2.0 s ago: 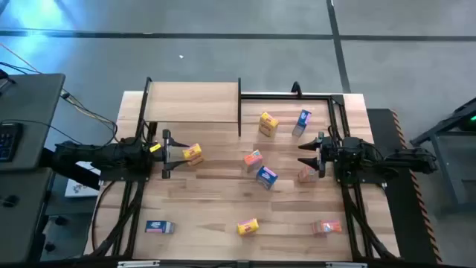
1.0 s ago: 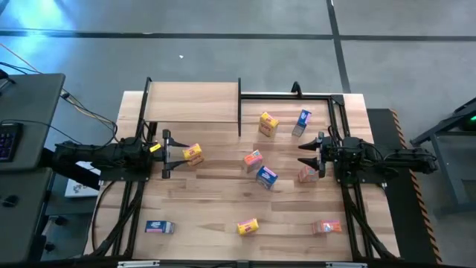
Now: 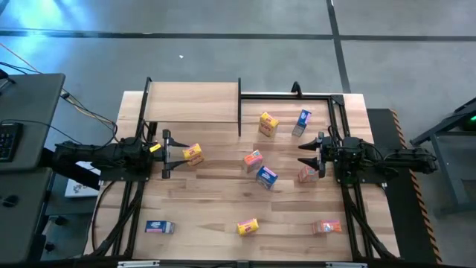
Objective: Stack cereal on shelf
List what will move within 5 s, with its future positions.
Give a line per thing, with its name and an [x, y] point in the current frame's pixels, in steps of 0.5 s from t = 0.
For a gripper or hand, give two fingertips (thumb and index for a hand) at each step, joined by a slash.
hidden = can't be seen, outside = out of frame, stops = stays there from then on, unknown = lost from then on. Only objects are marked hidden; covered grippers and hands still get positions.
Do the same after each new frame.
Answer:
robot's right gripper: [297, 159]/[298, 148] [297, 159]/[298, 148] [297, 159]/[298, 148] [297, 159]/[298, 148] [297, 159]/[298, 148] [297, 159]/[298, 148] [297, 159]/[298, 148] [297, 159]/[298, 148] [301, 152]/[300, 141] [309, 142]/[307, 130] [286, 143]/[289, 134]

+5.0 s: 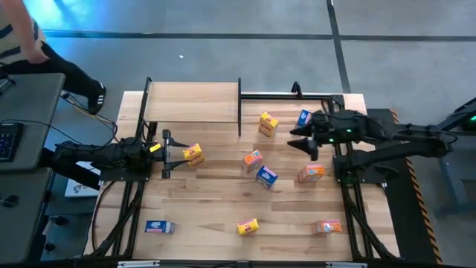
blue cereal box: [266, 177] [266, 177] [266, 177] [266, 177] [266, 177] hidden hidden hidden [271, 174] [273, 159] [266, 128]
robot's right gripper: [286, 143]/[289, 134] [271, 158]/[278, 149] [269, 171]/[276, 162] [266, 177]/[274, 167] [264, 181]/[273, 169] [266, 182]/[274, 171] [268, 182]/[274, 174] [269, 181]/[273, 175] [273, 180]/[277, 174] [280, 164]/[284, 159] [273, 136]/[277, 129]

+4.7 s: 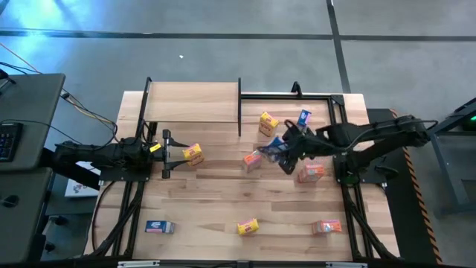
blue cereal box: [274, 150] [260, 113] [251, 83] [247, 69] [226, 74] [228, 81] [228, 85] [228, 87] [226, 87] stops
hand on the right: outside outside outside outside outside [263, 267]/[266, 260] [261, 265]/[264, 254] [260, 264]/[263, 252] [260, 264]/[263, 251] [260, 264]/[263, 250] outside
robot's right gripper: [278, 153]/[283, 147] [265, 123]/[269, 116] [259, 87]/[264, 78] [254, 76]/[259, 67] [235, 82]/[238, 72] [235, 86]/[236, 78] [236, 91]/[237, 84] [236, 92]/[237, 85] [235, 93]/[236, 82] [238, 92]/[240, 81] [234, 105]/[235, 94]

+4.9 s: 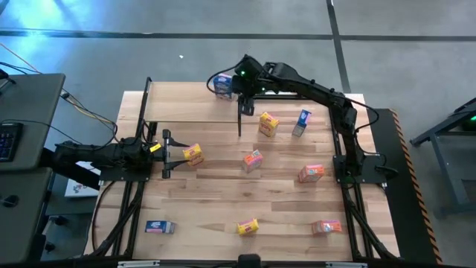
robot's left gripper: [190, 148]/[190, 161] [190, 148]/[190, 161] [190, 148]/[190, 161] [190, 148]/[190, 161] [190, 148]/[190, 161] [190, 148]/[190, 161] [190, 148]/[190, 161] [189, 145]/[188, 158] [186, 137]/[186, 149] stops
robot's right gripper: [237, 102]/[239, 91] [225, 107]/[227, 97] [226, 103]/[229, 92] [227, 102]/[229, 92] [224, 105]/[226, 94] [228, 105]/[230, 93] [247, 106]/[249, 93] [269, 99]/[272, 86] [283, 95]/[287, 82] [293, 104]/[297, 91] [295, 111]/[300, 98]

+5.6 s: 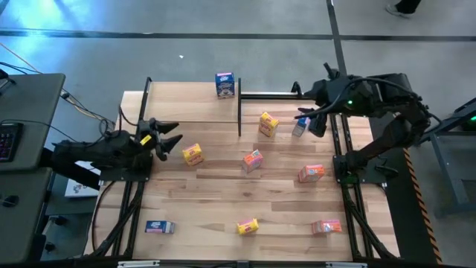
yellow cereal box: [193, 155] [193, 155] [193, 155] [193, 155] [193, 155] [193, 155] [194, 155] [195, 155] [200, 150] [201, 117] [194, 91]
robot's left gripper: [179, 124]/[183, 136] [182, 124]/[188, 135] [189, 137]/[194, 148] [189, 139]/[195, 152] [189, 144]/[195, 156] [189, 147]/[196, 159] [190, 151]/[195, 159] [191, 152]/[194, 158] [197, 144]/[199, 152] [196, 114]/[198, 122] [188, 88]/[191, 97]
robot's right gripper: [299, 109]/[305, 96] [306, 106]/[312, 93] [306, 117]/[311, 105] [302, 128]/[307, 117] [298, 132]/[304, 121] [298, 132]/[304, 121] [298, 132]/[304, 121] [298, 132]/[304, 121] [298, 132]/[304, 122] [296, 136]/[301, 125] [292, 137]/[297, 127]

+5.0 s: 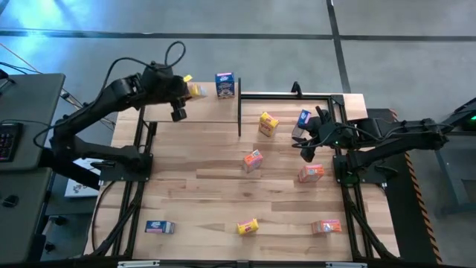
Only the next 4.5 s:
hand on the left: outside outside outside outside outside outside [142, 266]/[138, 260] [139, 266]/[136, 258] [136, 265]/[133, 255] [133, 264]/[131, 252]
robot's left gripper: [188, 88]/[191, 97] [190, 86]/[191, 94] [191, 83]/[192, 91] [192, 85]/[193, 92] [193, 85]/[194, 93] [194, 87]/[195, 95] [190, 87]/[190, 94] [190, 86]/[191, 95] [189, 81]/[191, 93] [187, 78]/[189, 90]

